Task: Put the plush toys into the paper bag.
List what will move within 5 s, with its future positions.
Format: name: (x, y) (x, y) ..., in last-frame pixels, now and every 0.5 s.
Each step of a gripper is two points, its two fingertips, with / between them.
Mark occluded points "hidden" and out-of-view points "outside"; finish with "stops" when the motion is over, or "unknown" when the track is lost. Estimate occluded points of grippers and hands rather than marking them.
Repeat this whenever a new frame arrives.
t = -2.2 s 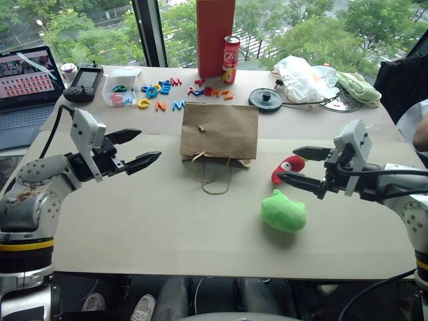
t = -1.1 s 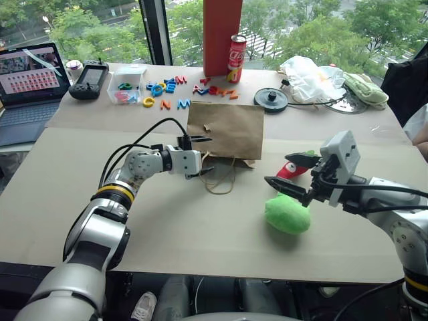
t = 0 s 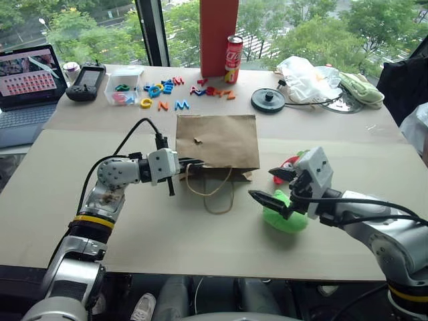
brown paper bag: (217, 147) (220, 148) (222, 146) (224, 144) (224, 142) (224, 141) (223, 140) (223, 140) (224, 140) (226, 140) (228, 140)
green plush toy: (285, 213) (285, 213) (285, 213) (285, 213) (285, 213) (285, 213) (285, 212) (284, 209) (271, 190) (250, 158) (236, 146)
left gripper: (204, 161)/(203, 164) (209, 150)/(208, 154) (213, 134)/(213, 137) (216, 116)/(217, 120) (214, 119)/(215, 123) (213, 122)/(213, 126) (212, 123)/(213, 127) (211, 122)/(212, 126) (212, 123)/(213, 126) (214, 123)/(216, 126) (218, 124)/(219, 127)
right gripper: (268, 171)/(248, 191) (254, 174)/(238, 191) (243, 173)/(231, 185) (233, 173)/(226, 181) (262, 173)/(247, 185) (291, 173)/(268, 189) (299, 194)/(276, 211) (290, 205)/(275, 218) (277, 189)/(268, 198) (258, 159)/(249, 170) (238, 146)/(233, 155)

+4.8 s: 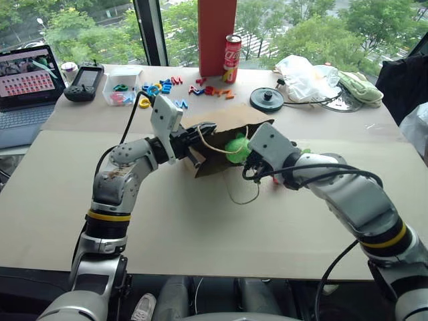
green plush toy: (241, 150) (227, 141) (229, 143) (229, 144) (229, 144) (229, 144) (229, 144) (228, 144) hidden hidden (224, 142)
red carrot plush toy: (292, 167) (292, 167) (292, 167) (292, 167) (292, 166) (296, 158) (301, 145) (246, 170) hidden hidden (211, 156)
right gripper: (247, 153)/(241, 161) (226, 136)/(221, 145) (239, 123)/(229, 141) (287, 148)/(263, 164) (297, 168)/(275, 175) (293, 163)/(286, 167) (297, 154)/(291, 159) (254, 184)/(248, 189) (229, 162)/(225, 167) (209, 139)/(205, 144) (226, 154)/(212, 170)

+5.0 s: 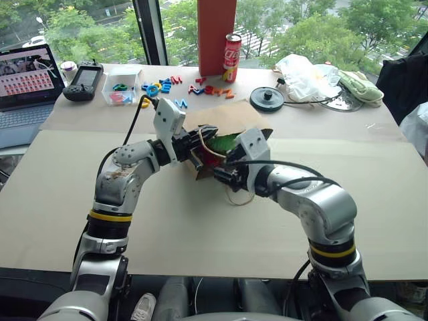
brown paper bag: (227, 138) (227, 138) (225, 140) (223, 142) (221, 143) (221, 141) (219, 141) (219, 141) (217, 141) stops
red carrot plush toy: (211, 156) (211, 156) (216, 153) (222, 149) (225, 146) (225, 144) (224, 144) (225, 144) hidden hidden hidden
left gripper: (217, 126)/(219, 129) (217, 126)/(219, 129) (214, 124)/(216, 127) (210, 122)/(212, 125) (207, 122)/(209, 124) (203, 123)/(205, 125) (185, 112)/(202, 122) (176, 144)/(194, 156) (187, 150)/(203, 169) (191, 149)/(207, 171) (197, 150)/(209, 166)
right gripper: (226, 154)/(212, 170) (224, 174)/(213, 191) (229, 164)/(221, 176) (236, 149)/(231, 156) (240, 141)/(237, 144) (236, 132)/(232, 138) (250, 119)/(226, 144) (244, 148)/(228, 172) (217, 150)/(215, 154) (204, 148)/(201, 152) (203, 148)/(200, 152)

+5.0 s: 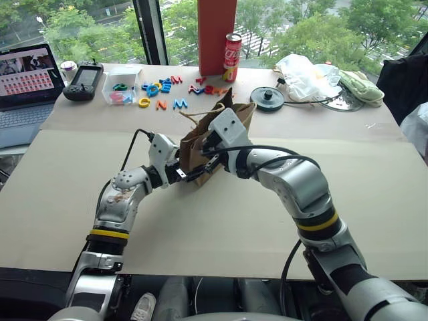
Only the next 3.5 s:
brown paper bag: (216, 139) (217, 139) (218, 137) (213, 154) (219, 188) (219, 197) stops
left gripper: (197, 150)/(209, 166) (199, 149)/(205, 156) (197, 145)/(201, 149) (184, 156)/(185, 159) (189, 182)/(190, 185) (189, 183)/(191, 197) (173, 163)/(174, 189) (155, 144)/(154, 175)
right gripper: (203, 148)/(200, 152) (227, 147)/(225, 150) (258, 144)/(256, 147) (293, 128)/(292, 131) (294, 139)/(293, 142) (290, 150)/(289, 153) (288, 153)/(287, 156) (286, 156)/(285, 159)

